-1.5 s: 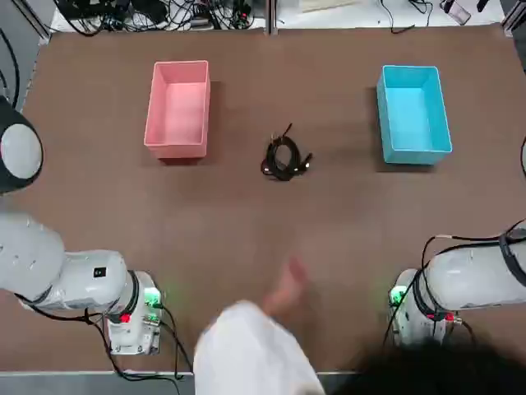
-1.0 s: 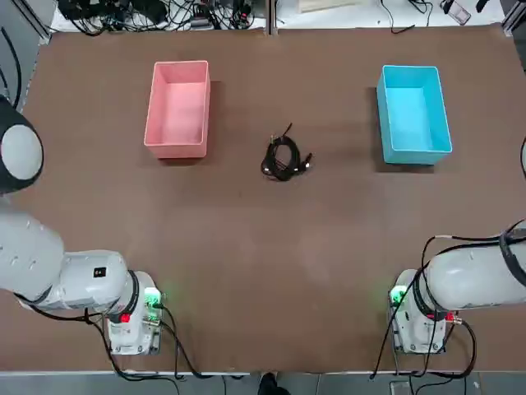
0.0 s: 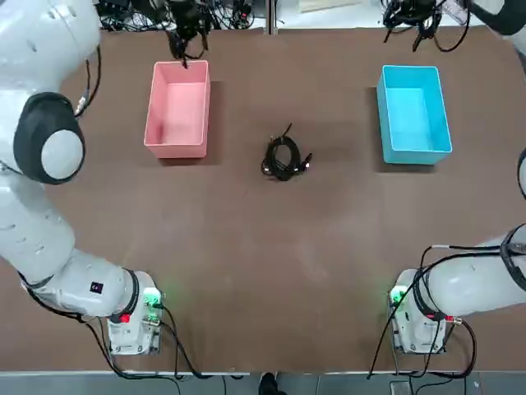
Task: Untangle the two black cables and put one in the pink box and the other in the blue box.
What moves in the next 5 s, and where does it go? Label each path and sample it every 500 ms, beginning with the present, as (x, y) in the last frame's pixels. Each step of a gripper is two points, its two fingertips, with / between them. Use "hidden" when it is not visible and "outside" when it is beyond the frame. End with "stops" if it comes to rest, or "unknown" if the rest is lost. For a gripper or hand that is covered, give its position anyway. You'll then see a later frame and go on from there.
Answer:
coiled black cable: (282, 156) (282, 156) (282, 156) (282, 156) (282, 156) (281, 154) (281, 144) (282, 132) (281, 126) (282, 125) (284, 118)
thin folded black cable: (288, 167) (288, 167) (288, 167) (288, 167) (288, 167) (286, 165) (286, 155) (286, 142) (285, 137) (286, 136) (289, 129)
left gripper: (187, 68)/(182, 61) (226, 99)/(223, 92) (266, 130)/(263, 123) (278, 144)/(276, 135) (280, 150)/(278, 144) (280, 147)/(278, 143) (281, 132)/(279, 129) (283, 115)/(280, 113) (283, 106)/(279, 105) (284, 105)/(280, 104) (286, 97)/(283, 95)
right gripper: (385, 42)/(413, 51) (367, 64)/(394, 75) (349, 85)/(375, 98) (344, 91)/(369, 104) (344, 91)/(369, 105) (344, 91)/(369, 105) (332, 95)/(356, 111) (319, 100)/(340, 119) (312, 105)/(332, 125) stops

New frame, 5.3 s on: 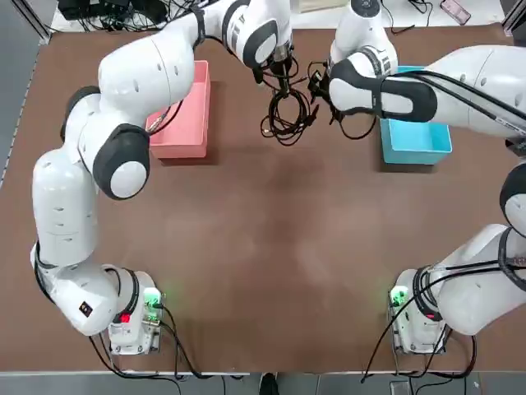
coiled black cable: (285, 115) (285, 112) (283, 110) (279, 107) (267, 101) (222, 83) (177, 89) (174, 109) (178, 115) stops
thin folded black cable: (290, 125) (291, 122) (301, 114) (324, 96) (355, 81) (409, 81) (417, 90) (413, 101) (408, 109) (405, 116) (405, 116)
left gripper: (287, 94)/(284, 92) (286, 91)/(282, 89) (283, 89)/(280, 87) (278, 86)/(275, 84) (266, 80)/(263, 78) (221, 62)/(218, 61) (178, 70)/(174, 69) (177, 91)/(173, 90) (169, 83)/(164, 80) (157, 69)/(153, 63) (134, 48)/(130, 42)
right gripper: (311, 105)/(330, 125) (307, 109)/(322, 128) (317, 108)/(323, 117) (345, 88)/(349, 94) (379, 71)/(382, 73) (431, 64)/(434, 65) (436, 71)/(440, 72) (428, 81)/(432, 82) (421, 80)/(430, 80) (415, 77)/(432, 75) (421, 58)/(445, 56)

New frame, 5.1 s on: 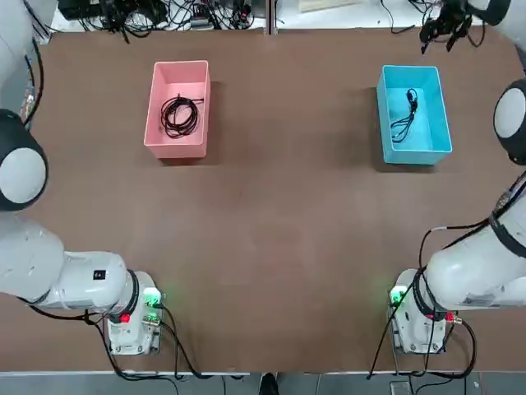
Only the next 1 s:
left gripper: (128, 44)/(124, 37) (89, 29)/(85, 24) outside
right gripper: (422, 53)/(448, 51) (448, 19)/(479, 14) (450, 17)/(483, 13)

